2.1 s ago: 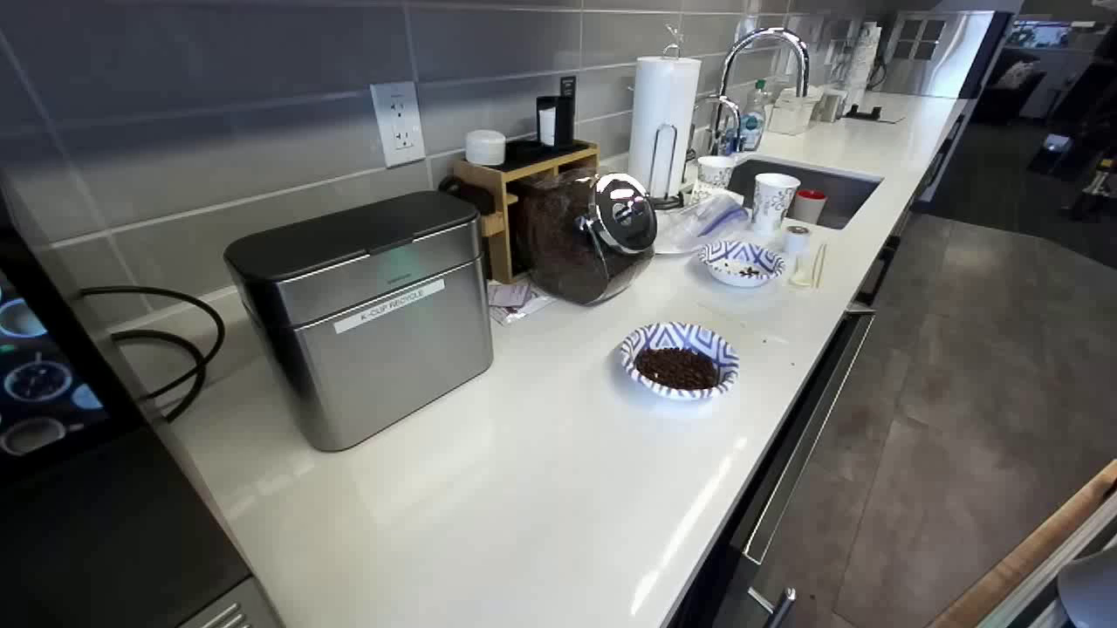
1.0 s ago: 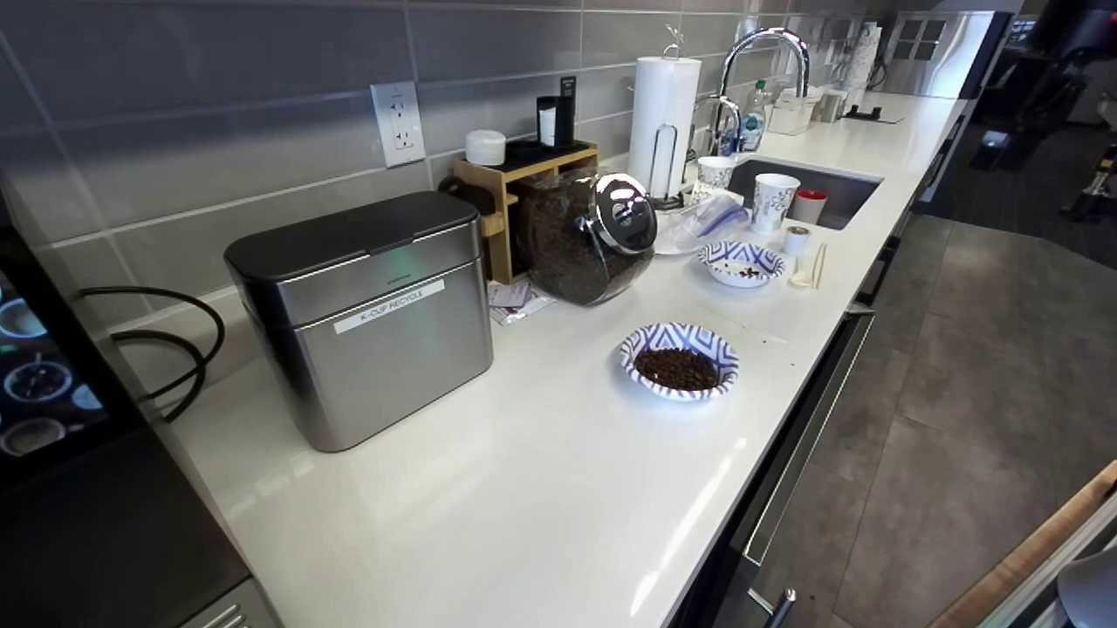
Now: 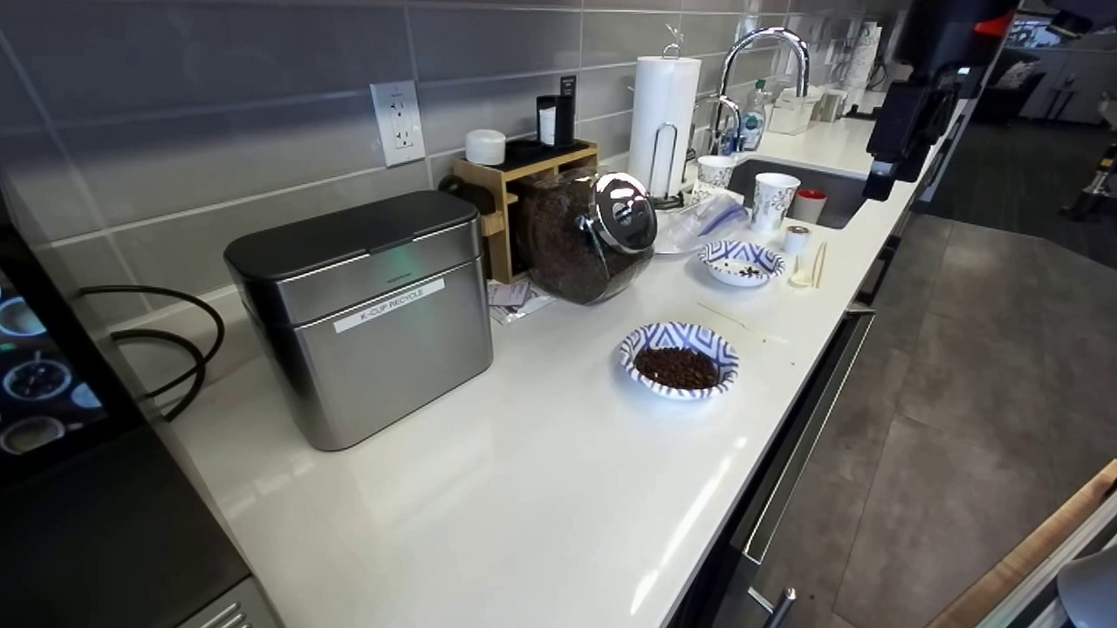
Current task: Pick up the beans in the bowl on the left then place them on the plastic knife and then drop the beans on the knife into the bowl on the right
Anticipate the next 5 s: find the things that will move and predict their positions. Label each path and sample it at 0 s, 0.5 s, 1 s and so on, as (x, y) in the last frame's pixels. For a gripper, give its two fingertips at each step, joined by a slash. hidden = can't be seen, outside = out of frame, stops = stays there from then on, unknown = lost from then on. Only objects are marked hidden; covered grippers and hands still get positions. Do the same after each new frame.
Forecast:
gripper: (902, 181)/(875, 199) (832, 229)/(814, 264) (759, 267)/(733, 305) (751, 280)/(726, 318) (731, 303)/(702, 338) (701, 324)/(669, 355) (689, 333)/(657, 363) (683, 339)/(652, 367) (677, 345)/(647, 372) (664, 354)/(645, 371) (660, 356)/(645, 370)

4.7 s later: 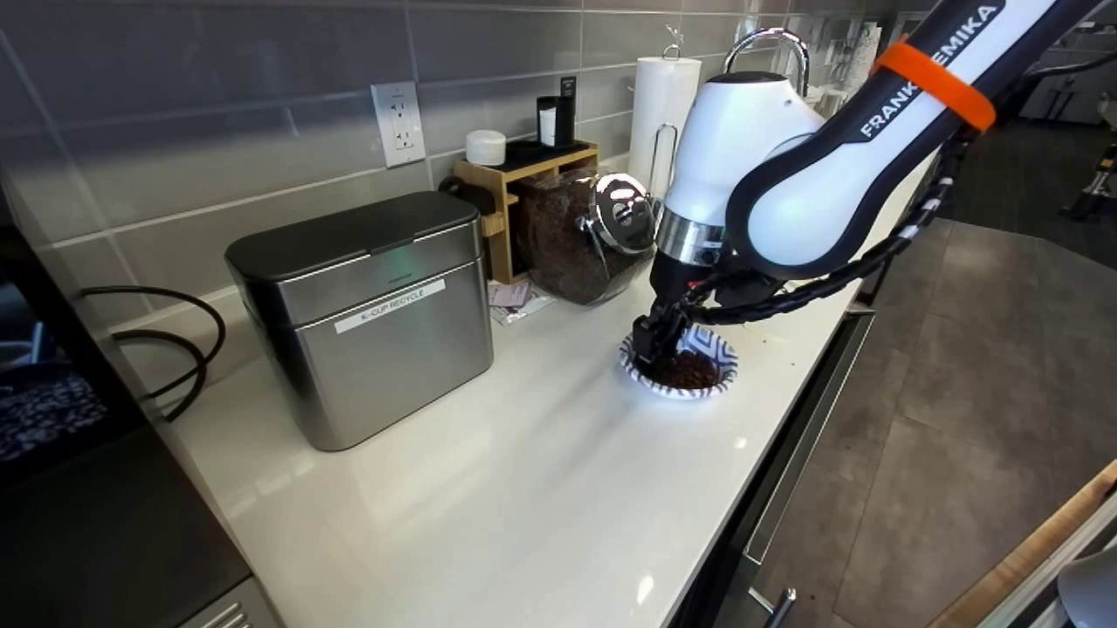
pinch of coffee beans: (649, 363) (649, 363) (649, 362) (649, 360) (649, 358) (658, 349) (673, 334) (706, 322) (756, 313) (771, 312) (772, 319)
gripper: (662, 355)/(645, 370) (659, 356)/(645, 369) (658, 356)/(645, 368) (655, 356)/(646, 364) (652, 354)/(646, 359) (649, 351)/(646, 354) (659, 332)/(655, 336) (708, 319)/(705, 322) (757, 311)/(754, 314) (773, 310)/(771, 312) (773, 317)/(770, 320)

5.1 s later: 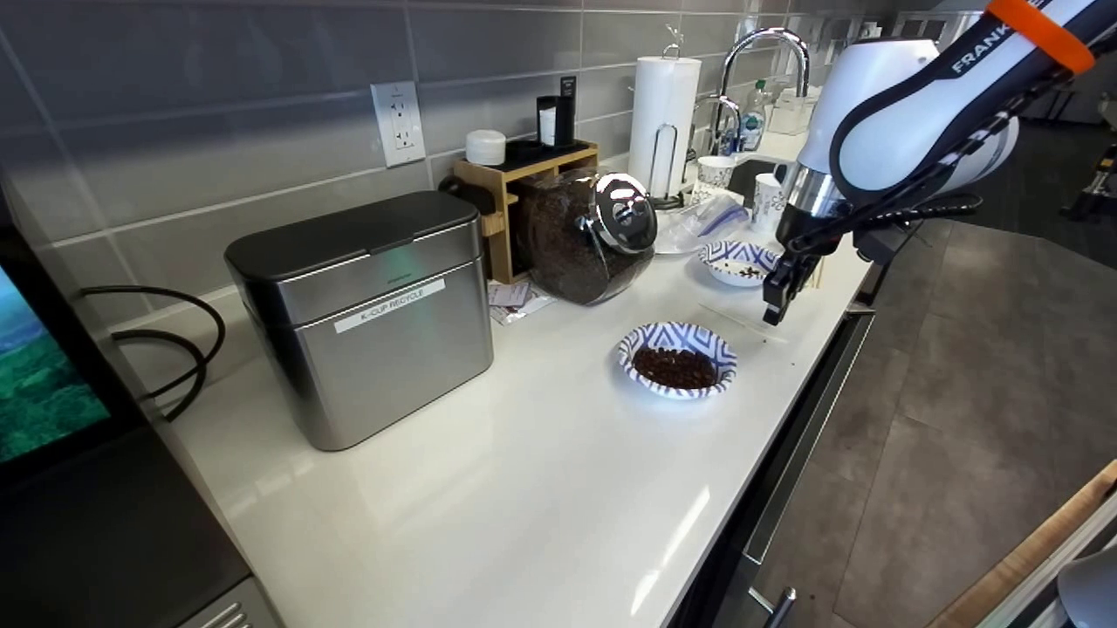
gripper: (772, 319)/(769, 321) (770, 322)/(768, 325) (768, 320)/(765, 322) (761, 320)/(759, 322) (755, 322)/(753, 325) (759, 311)/(744, 325) (762, 297)/(737, 319) (760, 294)/(735, 316) (744, 294)/(720, 314) (738, 306)/(722, 318) (736, 307)/(723, 317)

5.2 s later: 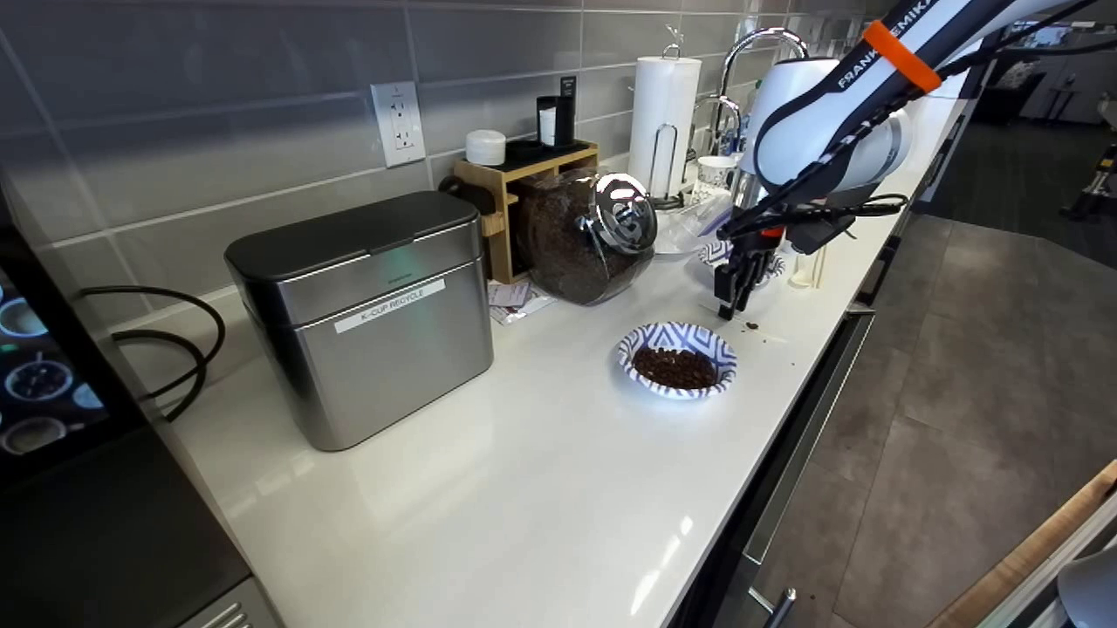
pinch of coffee beans: (752, 326) (752, 326) (752, 326) (752, 325) (753, 322) (754, 314) (756, 307) (760, 285) (764, 270) (768, 259) (775, 242)
cream plastic knife: (742, 324) (742, 324) (742, 324) (742, 322) (742, 318) (743, 311) (743, 304) (749, 282) (753, 267) (758, 256) (764, 239)
gripper: (736, 308)/(724, 317) (734, 311)/(726, 318) (733, 314)/(728, 318) (731, 313)/(727, 316) (734, 313)/(730, 316) (733, 307)/(729, 310) (734, 298)/(731, 300) (741, 273)/(737, 275) (743, 265)/(739, 267) (751, 252)/(747, 255) (755, 232)/(751, 234)

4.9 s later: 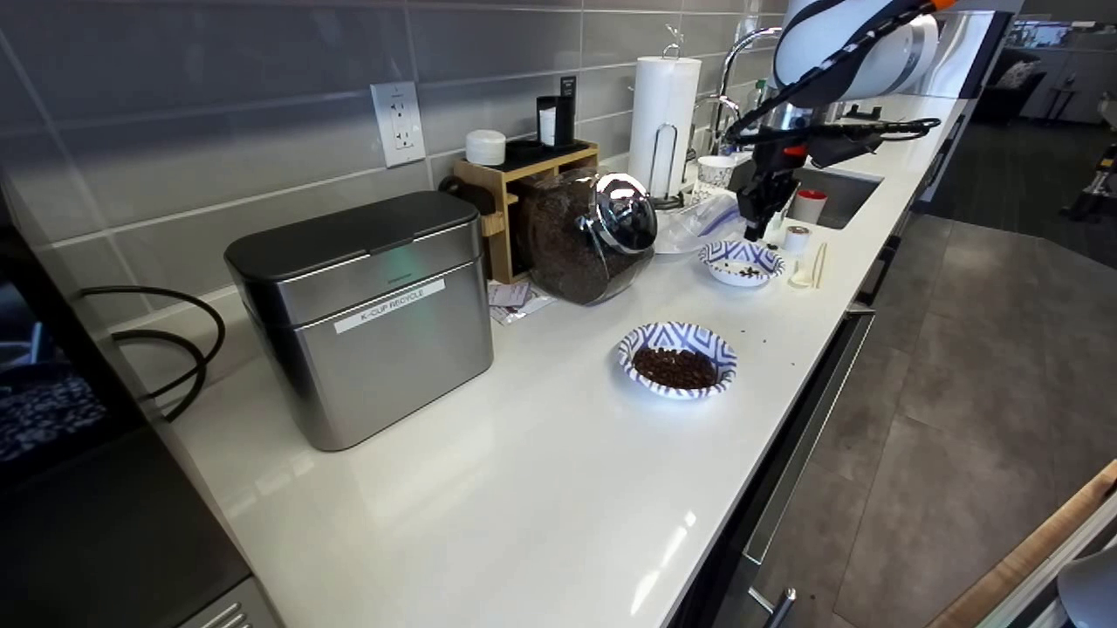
pinch of coffee beans: (773, 246) (779, 232) (785, 218) (784, 208) (777, 200) (764, 188) hidden hidden hidden hidden hidden
cream plastic knife: (763, 242) (769, 228) (774, 213) (774, 202) (769, 193) (757, 181) (756, 180) (751, 189) (753, 206) (752, 231) (737, 262)
gripper: (755, 237)/(751, 239) (756, 220)/(752, 222) (766, 205)/(762, 207) (770, 197)/(765, 199) (763, 186)/(758, 188) (752, 174)/(747, 175) (753, 170)/(747, 172) (757, 169)/(752, 171) (740, 197)/(736, 198) (748, 226)/(745, 228) (726, 251)/(723, 254)

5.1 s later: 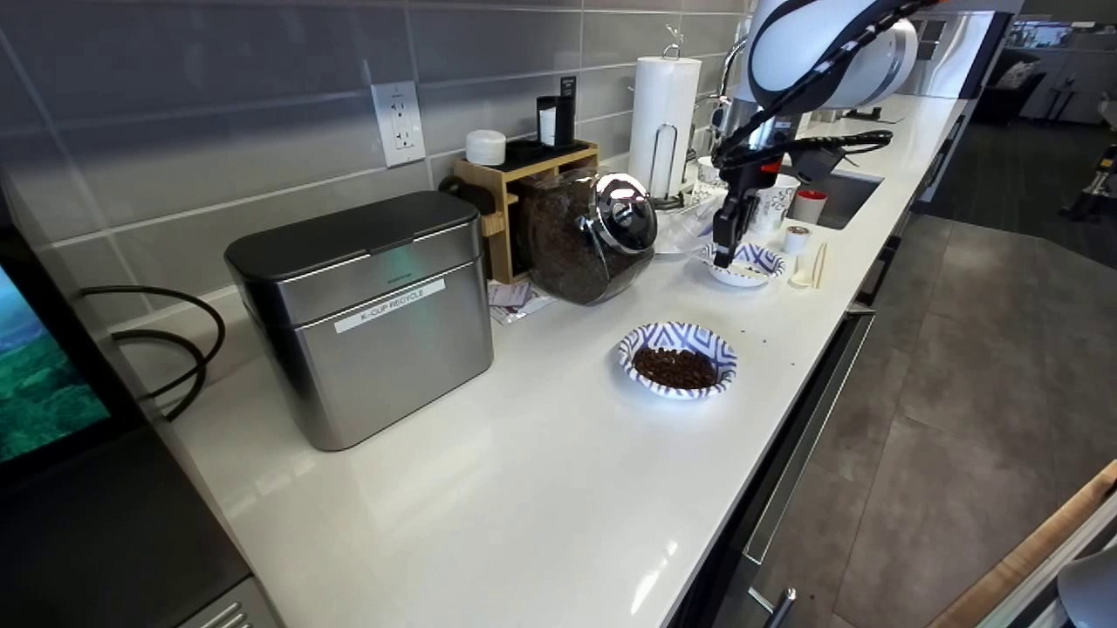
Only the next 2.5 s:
cream plastic knife: (733, 270) (733, 308) (732, 318) (732, 325) stops
gripper: (723, 262)/(721, 265) (726, 301)/(723, 304) (727, 312)/(723, 314) (734, 304)/(717, 317) (743, 282)/(716, 300) (759, 233)/(732, 252)

